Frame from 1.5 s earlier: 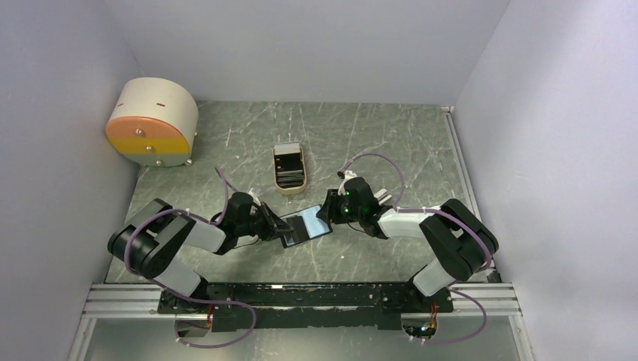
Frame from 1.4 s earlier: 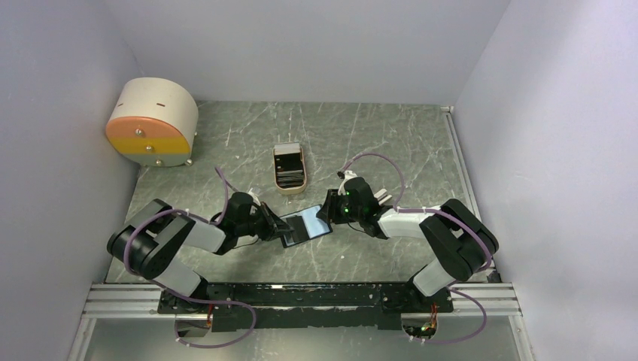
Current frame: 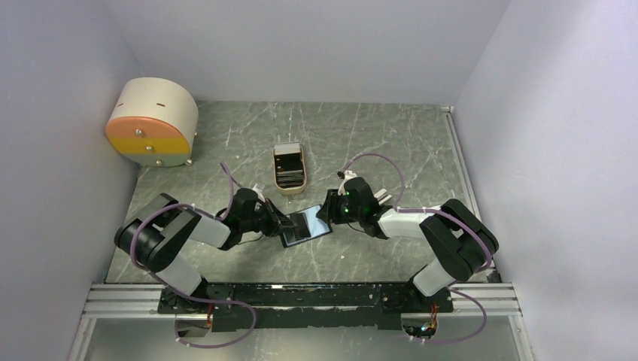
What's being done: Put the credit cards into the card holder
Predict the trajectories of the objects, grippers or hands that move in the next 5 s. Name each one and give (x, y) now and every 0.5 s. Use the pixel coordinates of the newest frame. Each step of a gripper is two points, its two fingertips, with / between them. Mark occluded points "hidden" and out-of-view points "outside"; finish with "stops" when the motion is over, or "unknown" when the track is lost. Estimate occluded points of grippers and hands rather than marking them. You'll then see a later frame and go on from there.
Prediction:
robot's left gripper: (296, 224)/(296, 224) (296, 224)/(296, 224) (298, 226)/(303, 222) (298, 226)/(298, 225) (296, 224)/(296, 224) (298, 225)/(298, 225) (300, 227)/(303, 224) (299, 230)/(307, 223) (297, 229)/(304, 222) (297, 228)/(305, 222) (300, 228)/(310, 222)

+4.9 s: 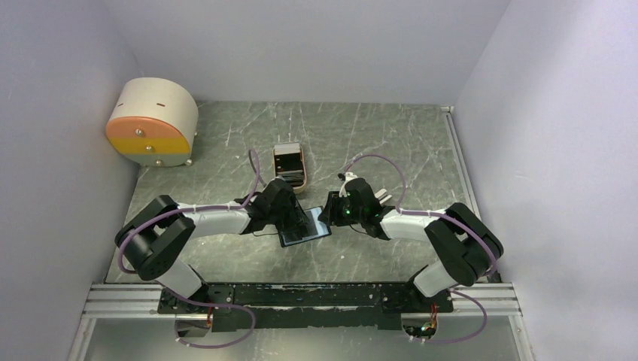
plain dark gray card: (307, 223) (305, 223) (305, 223) (306, 223) (309, 222) (313, 221) stops
robot's left gripper: (301, 227)/(310, 222) (301, 226)/(311, 220) (300, 227)/(311, 222) (296, 228)/(307, 223) (299, 227)/(310, 222) (306, 221)/(316, 217) (308, 221)/(318, 218) (310, 221)/(319, 217) (308, 220)/(316, 216) (285, 223)/(290, 220) (287, 224)/(290, 223)

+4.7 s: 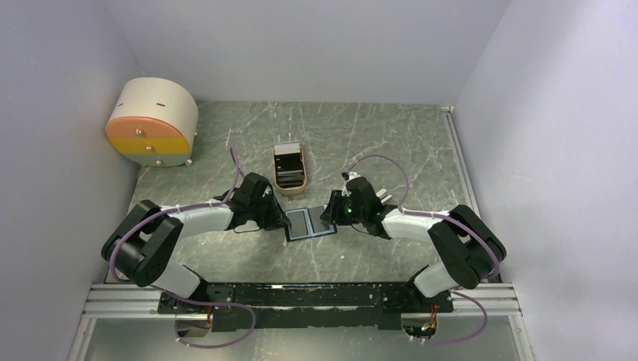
robot's left gripper: (286, 224)/(290, 222) (288, 224)/(290, 223) (286, 224)/(289, 221) (279, 216)/(284, 212) (277, 214)/(281, 211) (262, 208)/(266, 204) (264, 215)/(268, 211) (264, 219)/(268, 214) stops
robot's right gripper: (321, 217)/(329, 217) (313, 217)/(320, 217) (303, 216)/(309, 217) (298, 217)/(305, 218) (301, 191)/(310, 189) (291, 161)/(298, 147) (289, 167)/(289, 151) (288, 160)/(288, 146) (287, 157)/(287, 147) (287, 153)/(287, 147) (290, 154)/(290, 154)

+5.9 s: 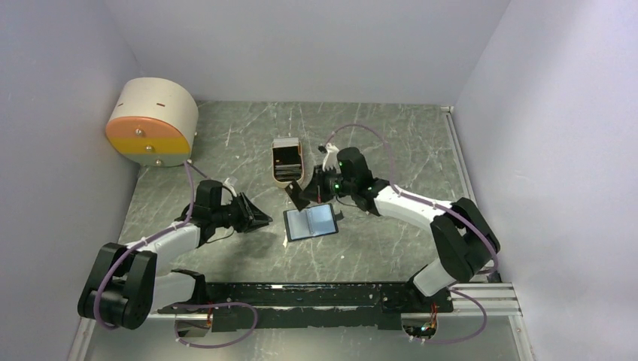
black card with chip: (297, 195) (307, 205) (315, 214) (315, 214) (316, 216) (316, 219) (315, 220) (314, 220) (313, 220) (307, 222) (301, 225)
robot's left gripper: (269, 222)/(271, 219) (285, 223)/(287, 221) (291, 224)/(291, 223) (291, 223)/(291, 223) (287, 222)/(288, 222) (287, 222)/(288, 222) (288, 222)/(288, 222) (289, 223)/(289, 223) (289, 223)/(289, 223) (289, 223)/(289, 223) (285, 220)/(287, 218)
robot's right gripper: (300, 195)/(300, 195) (316, 210)/(316, 210) (318, 214)/(318, 214) (318, 215)/(318, 215) (318, 215)/(318, 215) (318, 220)/(318, 220) (315, 219)/(315, 219) (313, 220)/(317, 222) (314, 217)/(320, 218) (304, 224)/(309, 224) (307, 222)/(314, 222)

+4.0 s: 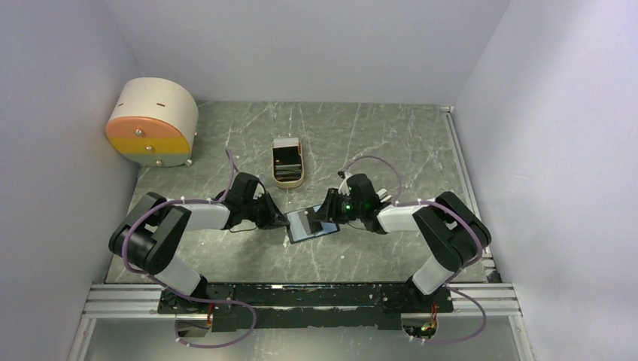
black card with chip: (313, 220) (307, 223) (301, 225) stops
robot's left gripper: (289, 223)/(289, 223) (289, 223)/(289, 223) (284, 218)/(287, 216) (281, 181)/(291, 181) (272, 151)/(287, 158) (272, 138)/(283, 150) (279, 139)/(289, 152) (279, 138)/(289, 152) (282, 138)/(288, 146) (284, 139)/(286, 143) (280, 129)/(291, 147)
robot's right gripper: (313, 218)/(319, 219) (304, 224)/(309, 224) (307, 221)/(314, 221) (311, 206)/(319, 205) (319, 198)/(328, 196) (322, 200)/(333, 197) (325, 200)/(336, 197) stops

